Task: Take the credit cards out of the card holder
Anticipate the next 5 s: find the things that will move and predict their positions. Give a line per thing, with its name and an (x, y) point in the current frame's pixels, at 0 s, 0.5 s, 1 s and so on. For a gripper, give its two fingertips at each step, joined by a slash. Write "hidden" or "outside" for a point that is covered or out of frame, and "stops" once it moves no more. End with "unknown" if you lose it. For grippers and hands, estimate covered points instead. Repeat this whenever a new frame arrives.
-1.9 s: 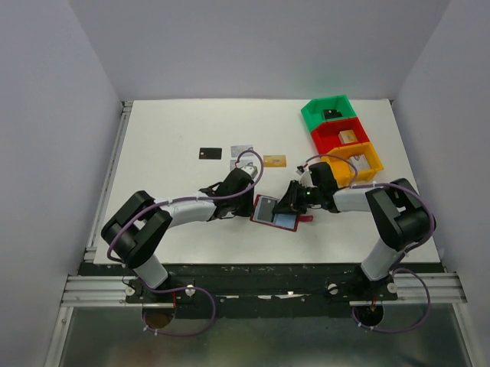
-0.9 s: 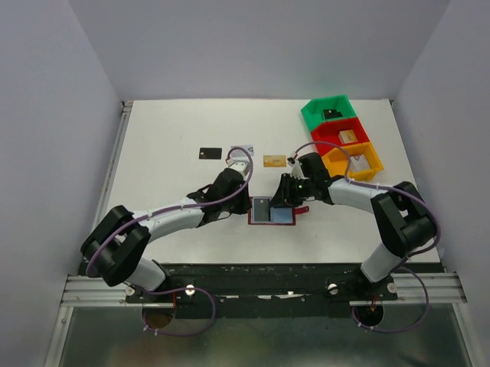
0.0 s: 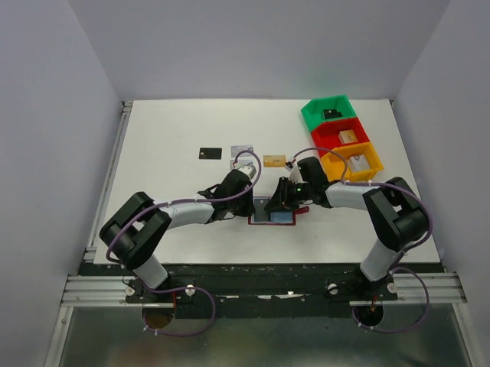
robot's right gripper: (265, 209)/(269, 210) (266, 209)/(270, 211) (265, 209)/(271, 211) (264, 208)/(269, 210) (264, 208)/(269, 210) (263, 209)/(268, 211) (261, 209)/(266, 211) (260, 209)/(264, 210) (258, 210)/(261, 211) (256, 212)/(259, 214) (259, 214)/(262, 215)

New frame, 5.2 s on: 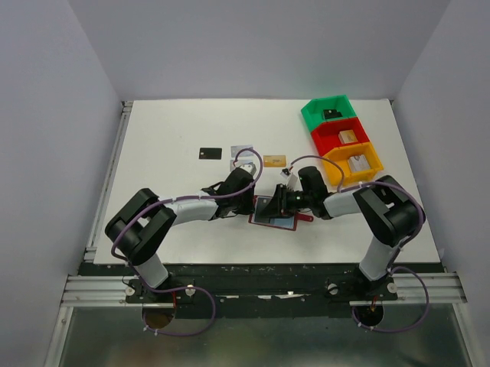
black credit card: (263, 210) (264, 210) (266, 210) (268, 210) (270, 211) (271, 211) (272, 211) (277, 210) (288, 203) (281, 201) (272, 207)
robot's left gripper: (255, 209)/(255, 209) (255, 209)/(255, 209) (254, 209)/(254, 209) (254, 209)/(254, 209) (254, 209)/(254, 209) (254, 209)/(254, 209) (254, 209)/(254, 209) (254, 209)/(254, 209) (240, 209)/(255, 210) (248, 199)/(257, 204) (257, 204)/(262, 213)
robot's right gripper: (260, 215)/(263, 216) (262, 215)/(264, 216) (263, 215)/(265, 216) (265, 215)/(268, 215) (269, 216)/(270, 216) (272, 216)/(274, 216) (275, 216)/(275, 216) (280, 215)/(280, 215) (290, 208)/(290, 208) (281, 205)/(281, 205) (276, 213)/(276, 213)

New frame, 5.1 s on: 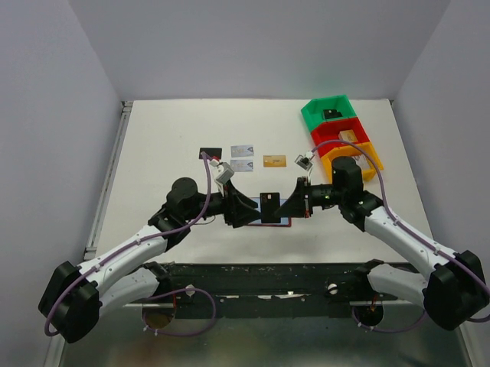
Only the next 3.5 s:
black credit card: (270, 208) (268, 212) (266, 213) (241, 191) (209, 174) (207, 172) stops
robot's left gripper: (258, 205)/(263, 214) (261, 208)/(263, 215) (263, 214)/(263, 214) (226, 180)/(226, 180) (204, 173)/(204, 173) (205, 172)/(205, 172) (205, 169)/(205, 169) (204, 173)/(205, 164)
robot's right gripper: (275, 214)/(275, 214) (273, 218)/(273, 218) (272, 220)/(272, 220) (280, 199)/(288, 195) (281, 202)/(290, 199) (280, 205)/(289, 203) stops

